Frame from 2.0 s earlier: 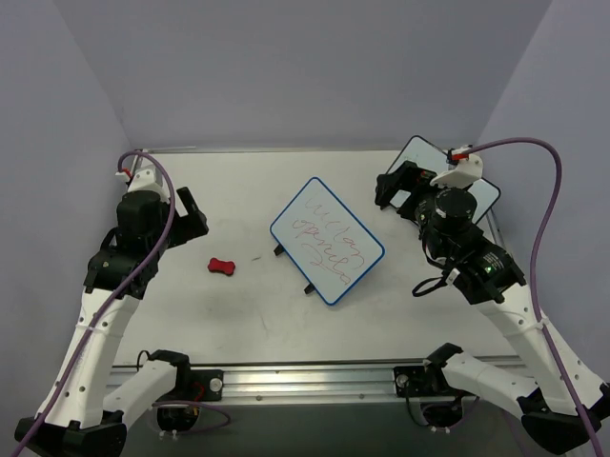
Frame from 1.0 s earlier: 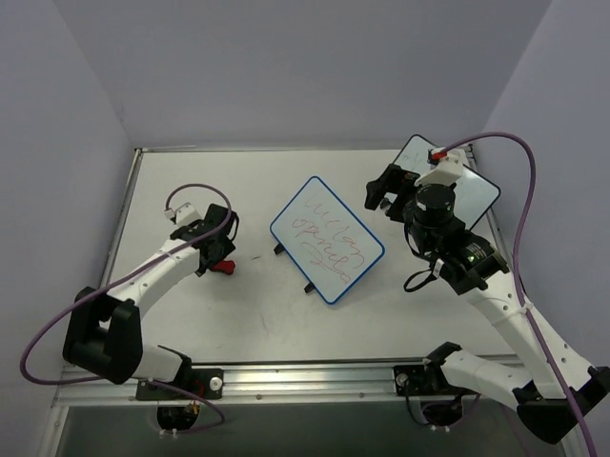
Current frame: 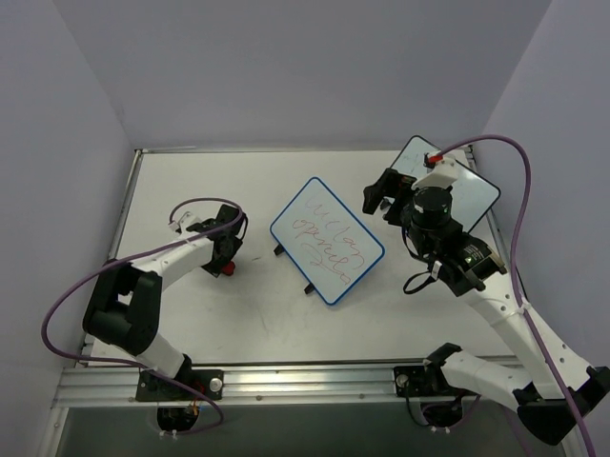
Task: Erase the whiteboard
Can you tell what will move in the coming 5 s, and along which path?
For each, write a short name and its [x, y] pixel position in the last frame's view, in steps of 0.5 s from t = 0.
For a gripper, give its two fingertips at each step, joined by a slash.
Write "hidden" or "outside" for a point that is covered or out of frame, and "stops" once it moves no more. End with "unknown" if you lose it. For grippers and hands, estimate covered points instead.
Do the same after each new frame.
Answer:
red bone-shaped eraser: [221, 267] [221, 267] [222, 266] [224, 264] [225, 258] [241, 224] [262, 203] [293, 206] [300, 201] [303, 200] [309, 199]
robot's left gripper: [216, 268]/[230, 250] [215, 271]/[228, 254] [216, 272]/[228, 255] [218, 269]/[225, 259] [219, 263]/[225, 256] [238, 220]/[243, 215] [260, 199]/[263, 196] [291, 205]/[297, 204] [298, 202]/[305, 201] [301, 199]/[308, 198] [307, 197]/[314, 197]
robot's right gripper: [367, 188]/[405, 197] [366, 191]/[404, 200] [364, 192]/[401, 201] [363, 193]/[401, 201] [362, 194]/[400, 202] [363, 195]/[400, 203] [367, 195]/[405, 204] [377, 195]/[414, 207] [375, 188]/[404, 196] [357, 192]/[373, 194] [348, 198]/[359, 198]

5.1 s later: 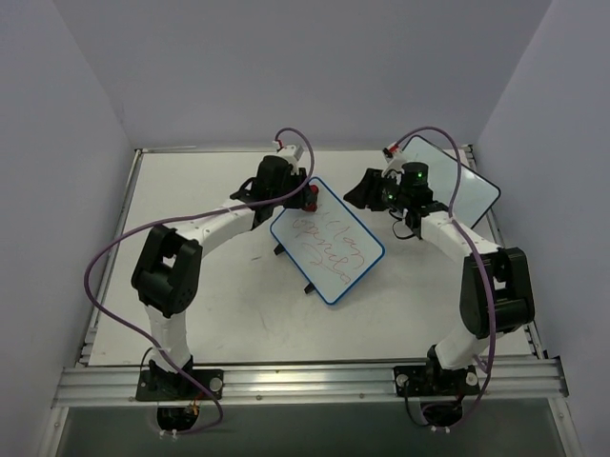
red bone-shaped eraser: [311, 198] [312, 197] [312, 198] [314, 197] [313, 194] [308, 194] [304, 203] [305, 210] [309, 215] [309, 215] [307, 208]
robot's left gripper: [308, 197]/[315, 197] [308, 195]/[316, 195] [308, 196]/[315, 197] [313, 196]/[320, 198] [309, 189]/[316, 191] [305, 192]/[312, 193] [301, 202]/[309, 203] [299, 206]/[306, 208] [312, 215]/[319, 217] [300, 212]/[307, 214] [303, 205]/[310, 207]
robot's right gripper: [345, 197]/[356, 197] [336, 202]/[343, 201] [334, 204]/[336, 204] [334, 204]/[336, 204] [332, 204]/[335, 203] stops

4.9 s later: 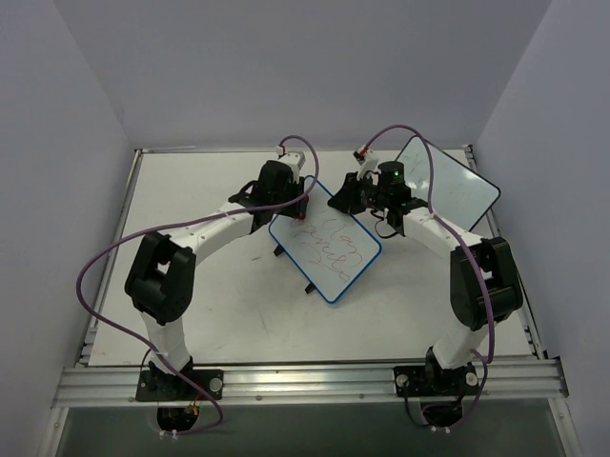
red bone-shaped eraser: [302, 207] [320, 213] [309, 215] [294, 212] [303, 209] [297, 209] [284, 209] [314, 220] [327, 230] [316, 226] [320, 222]
robot's left gripper: [298, 204]/[305, 206] [317, 212]/[324, 214] [303, 213]/[310, 214] [288, 209]/[295, 210] [301, 207]/[309, 209] [285, 204]/[292, 204] [282, 208]/[289, 208] [312, 216]/[320, 218] [327, 223]/[334, 226] [311, 223]/[318, 225] [314, 218]/[321, 220]

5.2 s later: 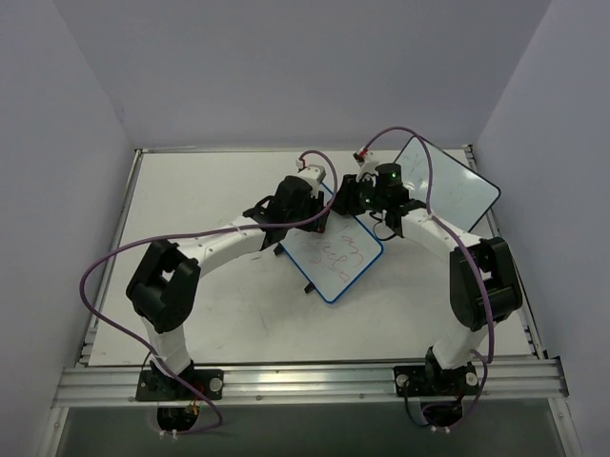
red bone-shaped eraser: [321, 220] [325, 215] [322, 212] [325, 212] [334, 218] [326, 224] [326, 226] [328, 227] [335, 230] [340, 233] [342, 235]
robot's left gripper: [318, 217]/[325, 219] [320, 211]/[327, 212] [315, 208]/[322, 209] [320, 209]/[327, 210] [331, 217]/[338, 219] [321, 222]/[328, 223] [321, 223]/[328, 225] [325, 225]/[331, 226] [344, 233]/[350, 236] [335, 229]/[341, 231] [323, 226]/[330, 228]

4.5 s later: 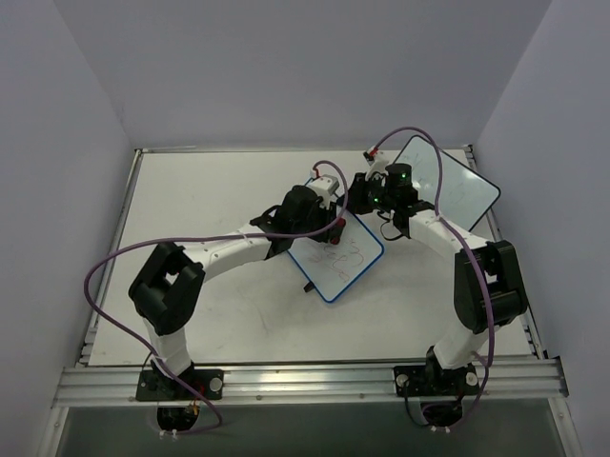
red bone-shaped eraser: [337, 231] [342, 235] [347, 239] [351, 242] [349, 246] [353, 255] [350, 267] [349, 272] [356, 266] [354, 270] [345, 281]
robot's left gripper: [333, 228]/[339, 230] [324, 226]/[331, 229] [349, 239]/[355, 242] [347, 239]/[353, 242] [345, 241]/[351, 245] [353, 252]/[359, 257] [345, 267]/[351, 272] [343, 269]/[349, 274] [354, 260]/[360, 265] [356, 260]/[362, 265] [343, 277]/[349, 281]

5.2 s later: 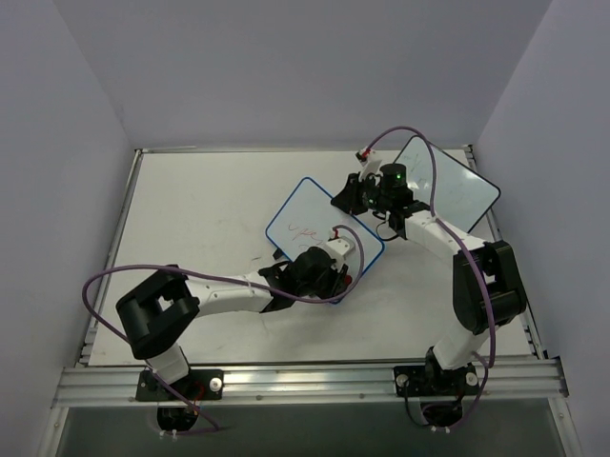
red bone-shaped eraser: [341, 287] [338, 292] [337, 294] [345, 284] [351, 270] [345, 260] [331, 278] [333, 271] [330, 256] [323, 268] [326, 255]
robot's left gripper: [339, 283]/[345, 288] [335, 287]/[341, 292] [333, 289]/[339, 294] [340, 281]/[346, 286] [347, 265]/[353, 270] [344, 251]/[350, 256] [326, 275]/[332, 279] [328, 270]/[334, 274] [325, 250]/[332, 254] [318, 265]/[324, 268] [320, 261]/[326, 265]

